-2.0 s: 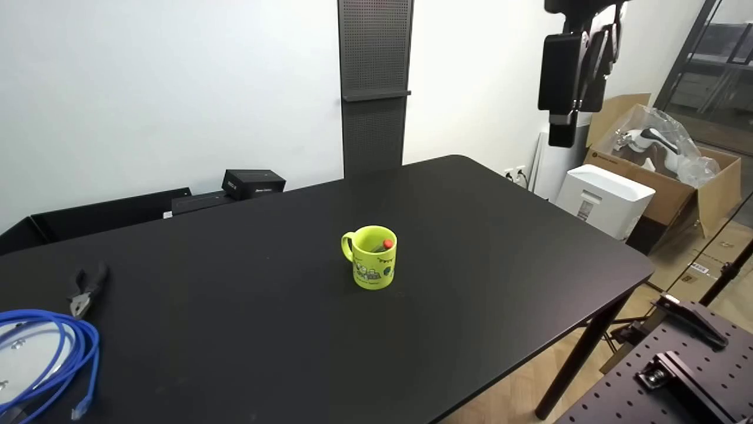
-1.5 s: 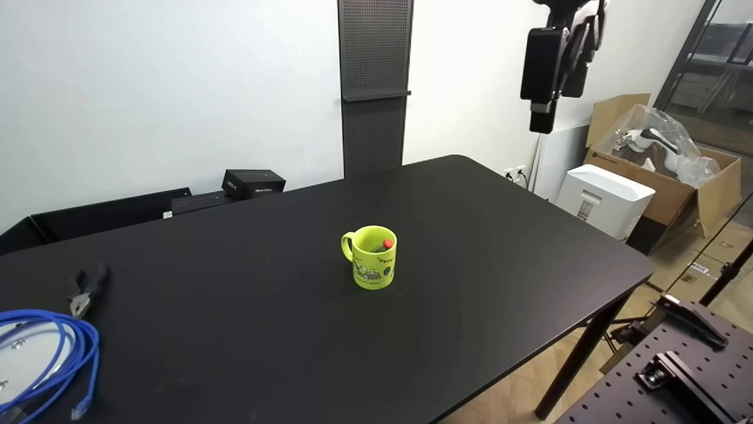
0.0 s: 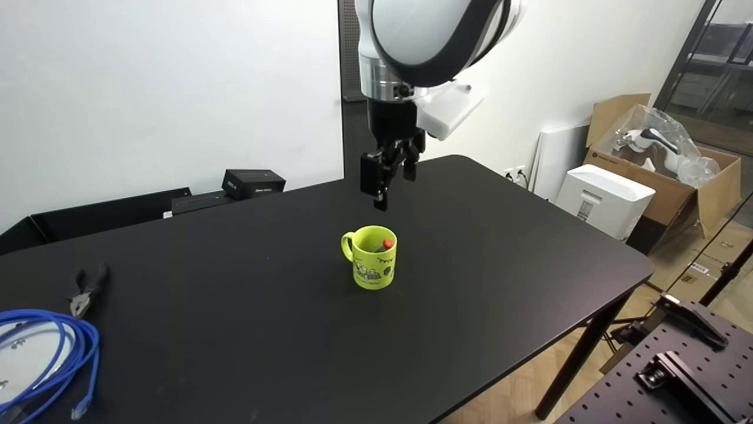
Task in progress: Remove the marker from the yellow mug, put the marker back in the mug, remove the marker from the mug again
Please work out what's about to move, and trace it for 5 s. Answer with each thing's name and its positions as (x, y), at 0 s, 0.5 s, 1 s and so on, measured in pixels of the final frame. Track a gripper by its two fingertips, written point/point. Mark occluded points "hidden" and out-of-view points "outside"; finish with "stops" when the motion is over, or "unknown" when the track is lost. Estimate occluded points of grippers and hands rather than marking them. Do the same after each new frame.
gripper: (407, 180)/(381, 207) (412, 196)/(386, 226) (422, 210)/(398, 241) (423, 219)/(399, 249) (419, 237)/(407, 253) (413, 251)/(413, 251) (408, 243)/(400, 253) (408, 233)/(393, 252) (403, 228)/(380, 255) (388, 228)/(364, 256) (378, 237)/(365, 252)

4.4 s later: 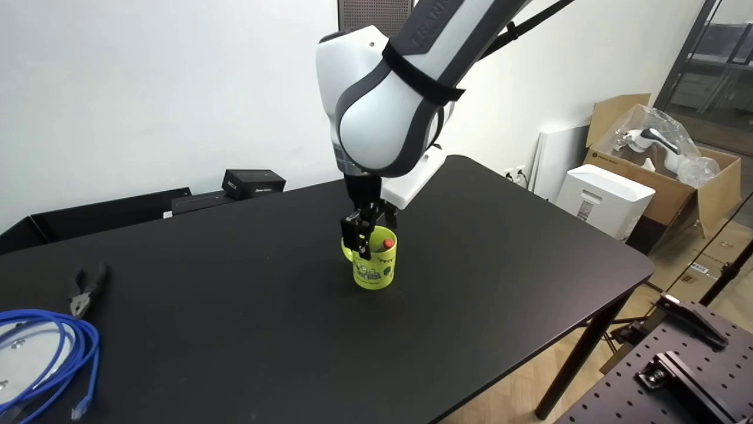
grey marker with red ends: (375, 257) (375, 257) (375, 257) (374, 258) (374, 258) (374, 258) (374, 258) (372, 257) (370, 252) (367, 233) (361, 195)
gripper: (390, 228)/(366, 256) (378, 236)/(363, 253) (379, 237)/(377, 238) (392, 231)/(387, 236) (404, 228)/(383, 246) (409, 226)/(378, 253) (404, 238)/(379, 261) (391, 243)/(380, 253) (386, 243)/(379, 249) (378, 222)/(372, 229) (372, 182)/(366, 190)

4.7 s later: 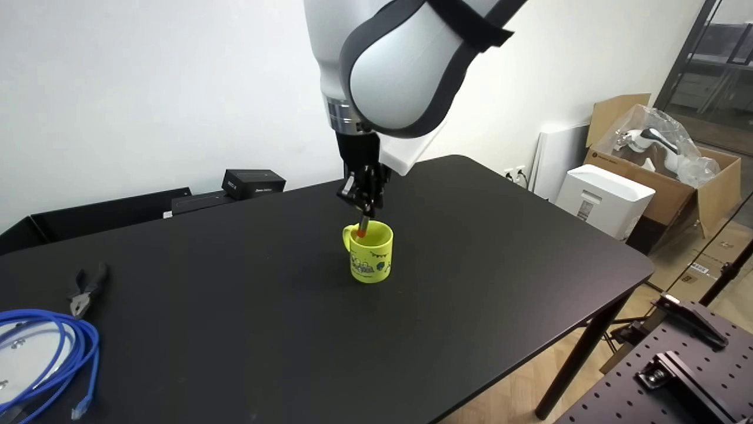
grey marker with red ends: (365, 219) (357, 175) (383, 171) (396, 182) (386, 216) (394, 254) (396, 251) stops
gripper: (375, 206)/(369, 214) (373, 162)/(367, 170) (401, 151)/(394, 157) (417, 174)/(410, 179) (399, 207)/(392, 212) (416, 191)/(396, 202) (460, 179)/(432, 195) (462, 197)/(435, 217) (445, 208)/(422, 228) (440, 206)/(419, 228) (437, 213)/(419, 235)

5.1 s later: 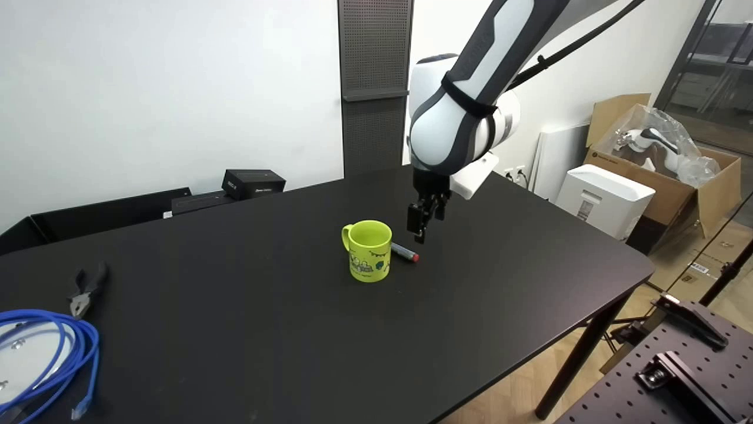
grey marker with red ends: (398, 249) (398, 249) (398, 249) (399, 247) (399, 241) (402, 220) (405, 198) (403, 208) (402, 217) (397, 226) (378, 238)
gripper: (438, 219)/(421, 240) (436, 231)/(419, 252) (421, 235)/(405, 256) (412, 243)/(404, 253) (408, 244)/(404, 249) (413, 222)/(410, 227) (419, 196)/(415, 203) (429, 201)/(424, 207) (423, 216)/(418, 222) (410, 226)/(405, 231) (399, 228)/(391, 235)

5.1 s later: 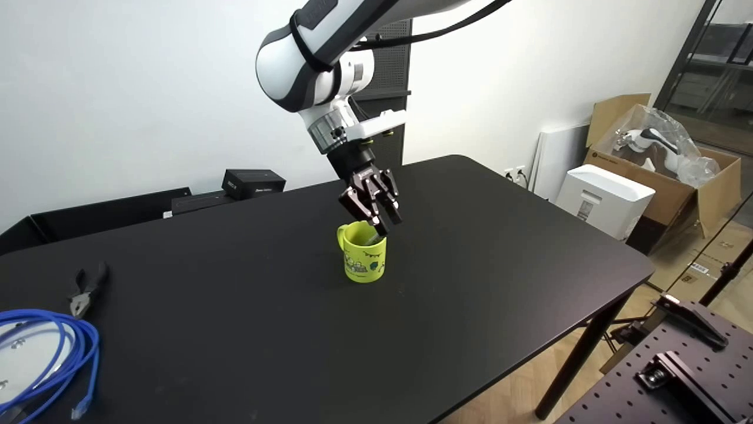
gripper: (398, 225)/(386, 235) (383, 208)/(363, 230) (347, 208)/(324, 234) (345, 193)/(318, 221) (367, 187)/(339, 215) (368, 207)/(339, 229) (385, 205)/(358, 224) (392, 212)/(364, 232) (391, 226)/(373, 240) (383, 234)/(376, 239) (380, 226)/(374, 231)

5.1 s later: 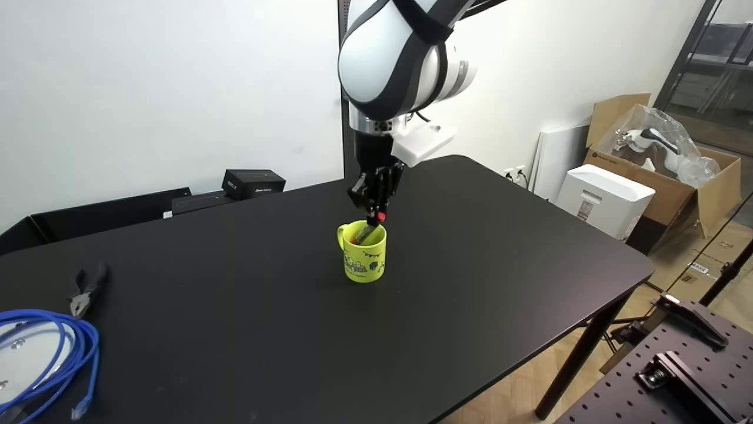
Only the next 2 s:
grey marker with red ends: (367, 231) (371, 197) (387, 175) (398, 185) (395, 203)
gripper: (379, 219)/(373, 224) (381, 180)/(375, 186) (398, 157)/(392, 163) (412, 169)/(406, 174) (409, 197)/(402, 204)

